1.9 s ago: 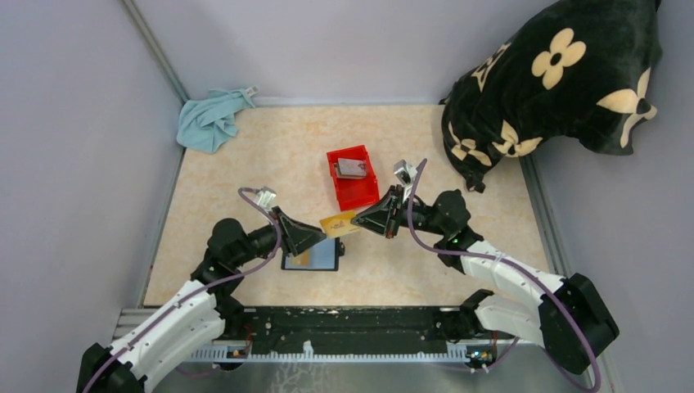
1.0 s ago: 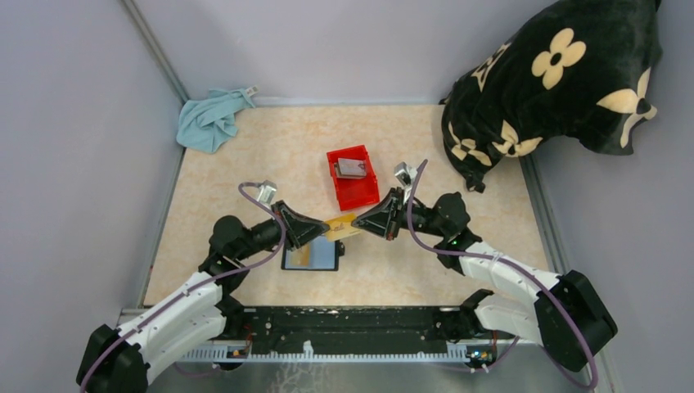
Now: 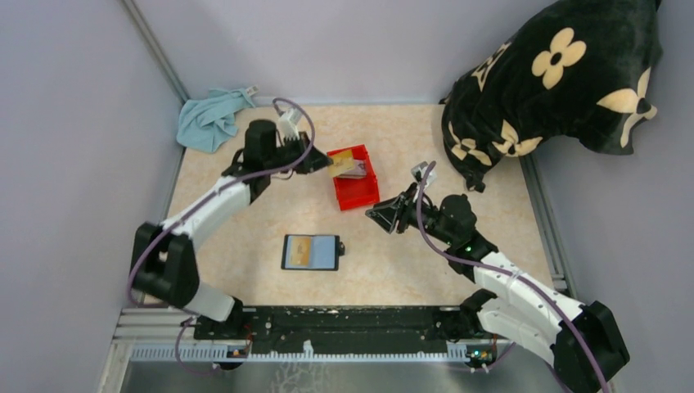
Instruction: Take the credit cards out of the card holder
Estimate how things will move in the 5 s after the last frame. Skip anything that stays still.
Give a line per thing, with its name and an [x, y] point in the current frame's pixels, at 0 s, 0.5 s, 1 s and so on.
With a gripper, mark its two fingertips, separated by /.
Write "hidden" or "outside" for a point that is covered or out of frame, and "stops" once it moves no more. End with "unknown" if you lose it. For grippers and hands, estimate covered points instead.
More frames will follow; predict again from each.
robot's left gripper: [332, 161]/[332, 161] [341, 156]/[341, 156] [340, 163]/[340, 163] [342, 156]/[344, 155] [336, 154]/[341, 152] [330, 166]/[330, 166] [288, 230]/[288, 230] [290, 249]/[290, 249] stops
robot's right gripper: [367, 210]/[373, 205] [372, 207]/[380, 203] [373, 207]/[381, 203] [372, 208]/[379, 204] [371, 208]/[377, 204] [348, 229]/[349, 229] [317, 249]/[317, 249] [309, 248]/[313, 246] [310, 253]/[316, 251] [307, 255]/[311, 254] [302, 256]/[305, 254]

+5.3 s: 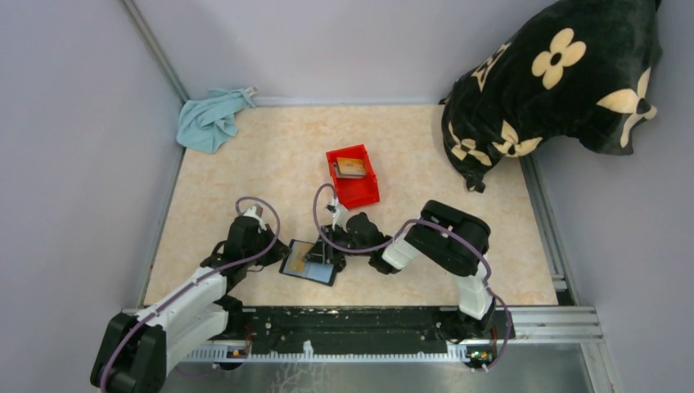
gold credit card: [301, 258] [300, 259] [307, 256] [308, 256] [311, 256] [318, 253] [327, 249] [324, 251] stops
black card holder with blue sleeves: [309, 263] [308, 264] [316, 254] [317, 255] stops
robot's left gripper: [291, 250]/[291, 250] [291, 250]/[291, 250] [292, 253]/[292, 253] [295, 253]/[295, 253] [295, 253]/[295, 253] [296, 253]/[296, 253] [296, 253]/[296, 253] [296, 252]/[296, 252] [294, 252]/[294, 252] [313, 252]/[313, 252] [313, 255]/[313, 255]
robot's right gripper: [302, 259]/[305, 258] [304, 259]/[307, 259] [306, 246]/[309, 246] [305, 250]/[308, 250] [305, 255]/[306, 255] [320, 247]/[321, 247] [330, 243]/[331, 243] stops

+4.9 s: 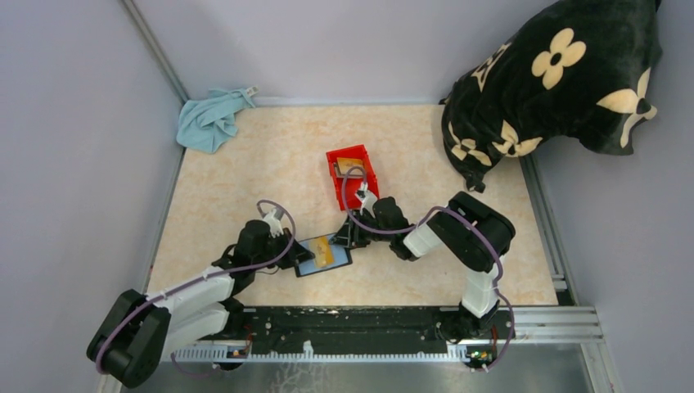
gold credit card: [322, 252] [323, 251] [325, 250] [337, 239] [345, 257] [347, 266] [347, 269] [346, 250] [349, 192] [351, 163] [350, 161]
robot's left gripper: [314, 255]/[314, 255] [314, 255]/[314, 255] [314, 255]/[314, 255] [306, 246]/[320, 245] [329, 246]/[334, 253] [337, 251]/[340, 258] [341, 260]/[341, 263] [341, 256]/[341, 256] [342, 170]/[342, 170] [349, 154]/[349, 154] [349, 152]/[349, 152]
robot's right gripper: [329, 242]/[334, 242] [327, 243]/[332, 243] [327, 250]/[327, 250] [340, 233]/[340, 233] [345, 255]/[345, 255] [349, 265]/[349, 265] [347, 265]/[348, 265] [347, 260]/[353, 253] [374, 229]/[386, 223] [382, 235]/[394, 228] [380, 237]/[392, 231]

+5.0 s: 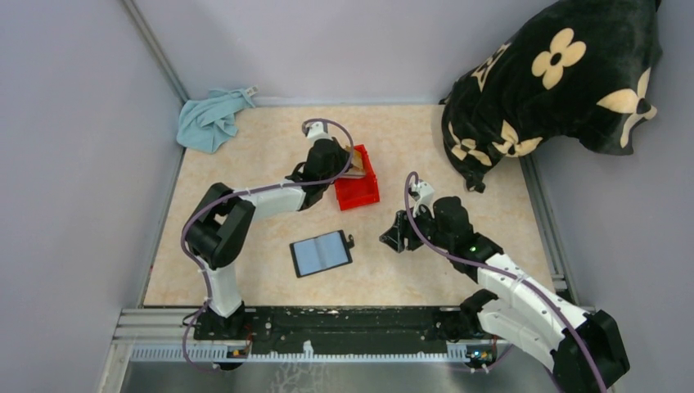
robot's left gripper: [349, 152]/[349, 152] [349, 155]/[349, 155] [347, 159]/[349, 158] [333, 154]/[341, 150] [331, 183]/[331, 183] [299, 246]/[299, 246] [300, 247]/[300, 247] [302, 246]/[302, 246] [304, 245]/[304, 245] [295, 254]/[303, 251] [300, 256]/[304, 254]
robot's right gripper: [380, 237]/[392, 231] [380, 237]/[392, 231] [381, 238]/[393, 232] [381, 238]/[393, 232] [372, 249]/[374, 248] [344, 251]/[353, 245] [335, 253]/[345, 247] [331, 252]/[340, 246] [335, 252]/[335, 251] stops

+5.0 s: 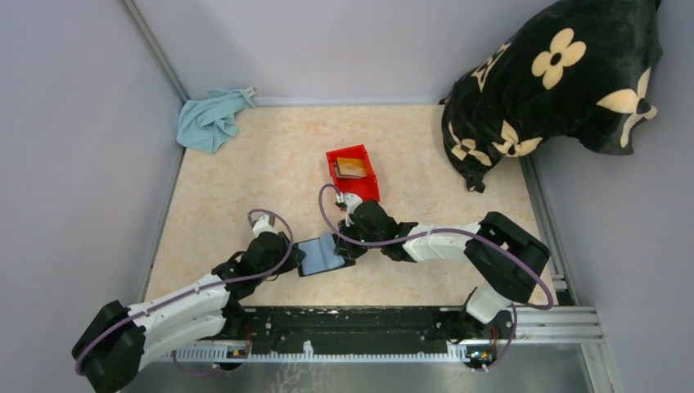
black card holder with blue sleeves: [324, 254] [330, 252] [334, 251] [338, 249] [342, 245] [346, 242] [342, 244] [338, 245] stops
robot's left gripper: [301, 255]/[305, 254] [307, 256]/[311, 255] [315, 248]/[319, 247] [323, 246]/[323, 246] [338, 232]/[338, 232] [341, 234]/[341, 234] [326, 243]/[326, 243] [335, 238]/[335, 238] [351, 245]/[365, 246] [317, 231]/[317, 231] [312, 243]/[314, 242]
robot's right gripper: [335, 252]/[335, 252] [334, 253]/[334, 252] [336, 252]/[336, 252] [345, 248]/[346, 248] [349, 247]/[355, 244] [360, 237]/[372, 233] [361, 239]/[373, 235] [363, 238]/[375, 235] [375, 234]/[387, 231] [360, 242]/[360, 241] [335, 238]/[335, 237]

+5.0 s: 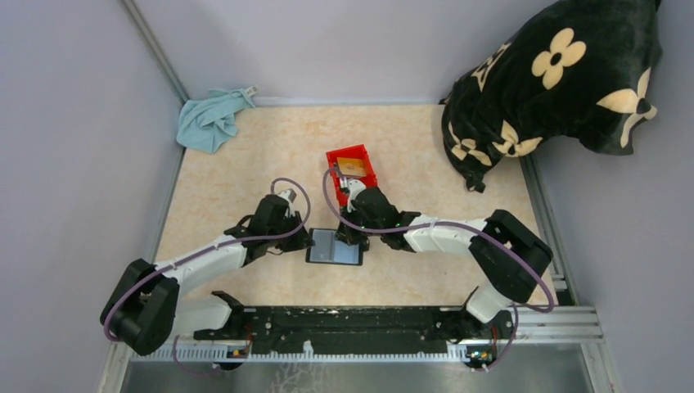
black card holder with blue sleeves: [335, 246] [335, 246] [335, 246] [335, 246] [335, 246] [337, 246] [352, 253] [360, 255] [368, 261] stops
robot's left gripper: [311, 242]/[313, 242] [314, 243]/[316, 243] [311, 244]/[314, 243] [313, 245]/[316, 244] [322, 243]/[324, 243] [331, 240]/[333, 240] [348, 246]/[351, 246] [359, 245]/[362, 245] [368, 253]/[371, 254] [380, 262]/[383, 263] [383, 265]/[394, 266]
robot's right gripper: [335, 237]/[335, 237] [337, 243]/[337, 243] [338, 247]/[338, 247] [337, 247]/[338, 247] [336, 247]/[337, 247] [344, 248]/[344, 248] [358, 234]/[358, 234] [369, 242]/[369, 242] [381, 233]/[381, 233] [392, 243]/[392, 243] [397, 265]/[397, 265]

